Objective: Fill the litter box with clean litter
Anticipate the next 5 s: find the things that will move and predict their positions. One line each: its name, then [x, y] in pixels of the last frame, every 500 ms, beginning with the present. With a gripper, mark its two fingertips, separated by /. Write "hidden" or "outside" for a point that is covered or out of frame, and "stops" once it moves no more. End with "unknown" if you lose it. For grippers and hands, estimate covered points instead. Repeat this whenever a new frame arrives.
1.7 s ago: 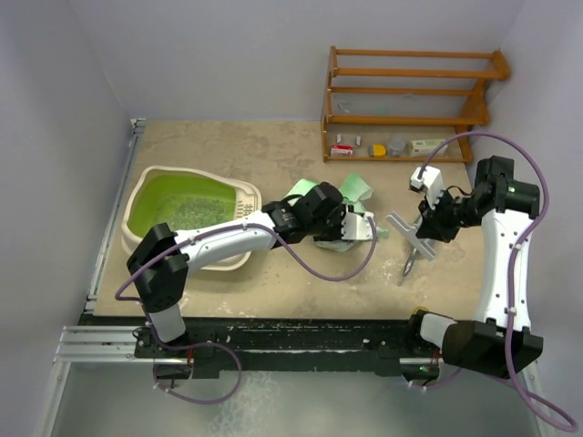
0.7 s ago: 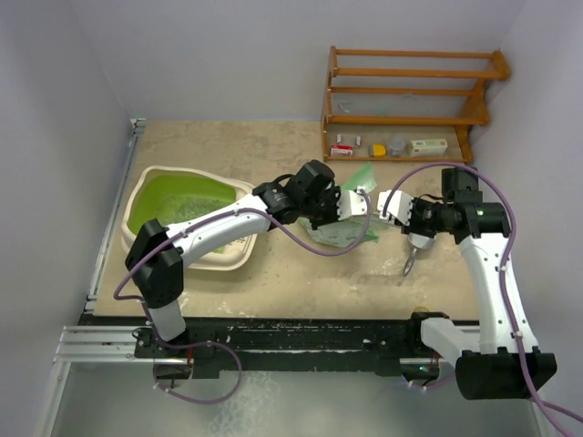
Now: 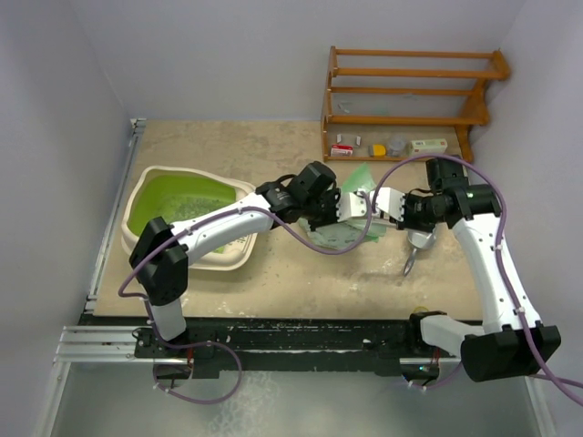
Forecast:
long grey bag clip: [379, 223] [368, 229] [358, 231] hidden hidden hidden [357, 219] [359, 225] [360, 229] [370, 224] [375, 224]
robot's left gripper: [336, 220]/[336, 222] [344, 220]/[344, 221] [341, 220]/[341, 222] [341, 218]/[342, 220] [340, 203]/[343, 223] [315, 207]/[319, 227] [316, 214]/[316, 215] stops
robot's right gripper: [403, 222]/[403, 221] [399, 223]/[399, 222] [384, 221]/[384, 220] [381, 217]/[381, 216] [382, 211]/[382, 210] [374, 214]/[374, 213] [371, 213]/[371, 212] [368, 219]/[368, 218] [367, 223]/[367, 222] [372, 217]/[372, 216] [376, 216]/[376, 215]

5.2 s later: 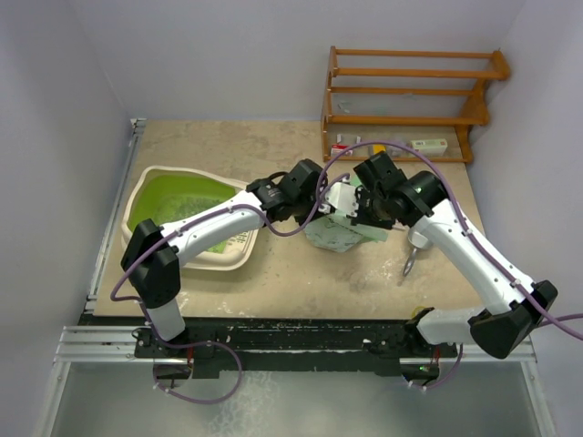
robot's left gripper: [318, 216]/[318, 217] [317, 216]/[318, 218] [316, 217]/[316, 219] [314, 218]/[315, 219] [324, 208]/[331, 231] [339, 223]/[340, 225] [338, 222]/[338, 224] [340, 220]/[340, 221] [344, 226]/[345, 227] [349, 226]/[349, 228] [356, 215]/[361, 235]
robot's right gripper: [375, 217]/[375, 216] [372, 221]/[372, 219] [371, 224]/[371, 223] [370, 223]/[370, 222] [372, 223]/[372, 222] [373, 230]/[373, 229] [375, 230]/[376, 229] [379, 220]/[379, 219] [379, 222]/[380, 221] [383, 228]/[383, 227] [391, 237]/[392, 236]

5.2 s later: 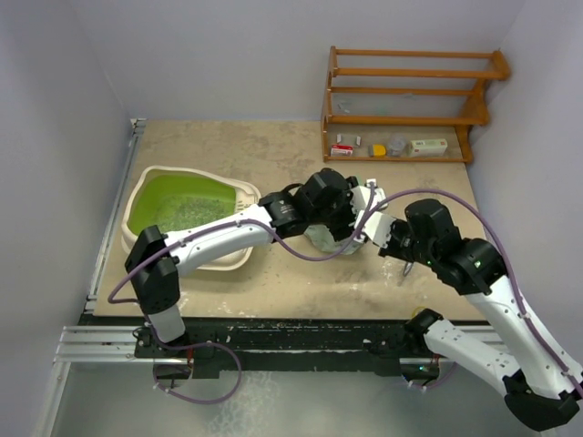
long grey bag clip: hidden hidden [348, 224] [351, 224] [356, 224] [378, 215] [387, 223] [384, 237] [385, 231] [387, 226] [391, 224]
robot's left gripper: [352, 206]/[360, 231] [319, 209]/[326, 237] [311, 210]/[318, 240] [317, 215]/[320, 234] [322, 219]/[322, 221] [322, 219]/[323, 221] [333, 211]/[333, 213] [324, 213]/[328, 236] [319, 213]/[323, 244] [313, 221]/[313, 242] [315, 221]/[315, 223]
robot's right gripper: [391, 235]/[391, 234] [388, 227]/[389, 225] [382, 224]/[382, 223] [385, 227]/[385, 225] [377, 222]/[377, 221] [392, 209]/[392, 208] [391, 216]/[391, 215] [388, 233]/[388, 232] [390, 222]/[390, 221] [390, 222]/[390, 221] [396, 222]/[396, 221]

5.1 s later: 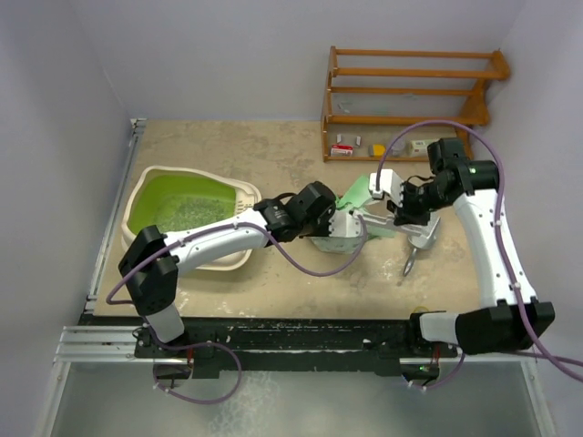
light green litter bag: [345, 216] [343, 217] [343, 218] [343, 218] [341, 218] [338, 217] stops
long grey bag clip: [392, 224] [390, 223] [386, 224] [383, 216] [381, 219] [384, 220] [401, 213] [412, 222] [421, 226] [433, 228] [435, 227]
robot's left gripper: [318, 219]/[318, 221] [334, 216]/[334, 218] [334, 217]/[334, 219] [335, 220]/[335, 222] [337, 222]/[336, 223] [343, 217]/[342, 231] [353, 222]/[351, 237] [353, 232]/[353, 234] [362, 225]/[358, 239] [375, 233]/[373, 242] [387, 230]/[386, 237]
robot's right gripper: [395, 220]/[395, 219] [389, 216]/[389, 215] [382, 220]/[382, 219] [382, 209]/[382, 208] [381, 216]/[381, 215] [379, 215]/[380, 214] [405, 212]/[405, 211] [417, 217]/[417, 216] [420, 225]/[421, 224] [438, 225]/[438, 224] [440, 223]/[440, 222]

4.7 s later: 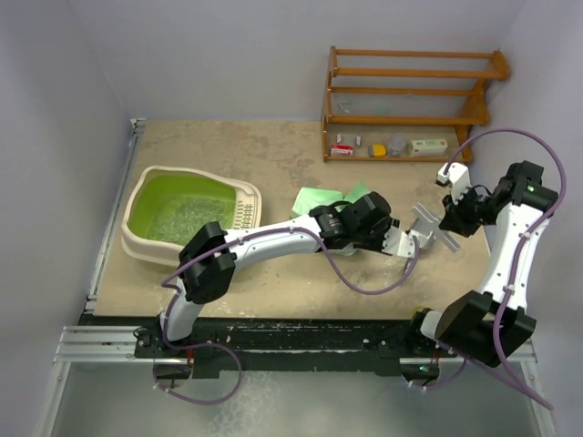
light green litter bag: [333, 216] [336, 216] [339, 217] [340, 221] [342, 226] [341, 222] [341, 218] stops
long grey bag clip: [436, 228] [435, 227] [433, 227] [433, 227] [433, 228] [424, 224] [415, 221] [411, 223] [411, 230] [406, 234] [400, 238]
robot's left gripper: [380, 230]/[378, 240] [389, 233]/[388, 235] [387, 205]/[387, 206] [388, 210]/[389, 233] [352, 197]/[356, 227] [335, 209]/[339, 238] [340, 208]/[343, 238] [343, 221]/[344, 230] [347, 230]/[347, 236] [340, 232]/[341, 238] [337, 238]/[337, 241]
robot's right gripper: [441, 223]/[442, 222] [440, 223]/[440, 222] [439, 223]/[440, 222] [439, 220]/[439, 220] [439, 224]/[440, 223] [423, 219]/[424, 218] [417, 216]/[417, 215] [411, 214]/[411, 212] [409, 225]/[409, 224] [407, 226]/[407, 225] [396, 235]/[397, 234]

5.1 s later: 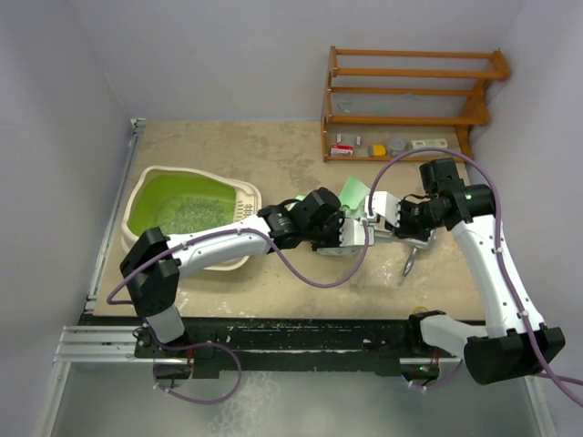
long grey bag clip: [399, 238] [387, 239] [376, 239] [361, 242] [357, 234] [357, 234] [359, 231] stops
robot's left gripper: [338, 236]/[338, 240] [340, 237]/[340, 241] [335, 225]/[335, 253] [300, 189]/[313, 218] [307, 198]/[317, 228] [308, 211]/[312, 227] [312, 220]/[313, 223] stops
robot's right gripper: [396, 233]/[396, 232] [387, 237]/[387, 236] [384, 237]/[384, 236] [383, 243]/[383, 242] [384, 234]/[384, 233] [385, 233]/[385, 232] [385, 230]/[385, 228] [377, 230]/[377, 228] [366, 229]/[366, 228] [363, 227]/[363, 226] [362, 226]/[362, 225]

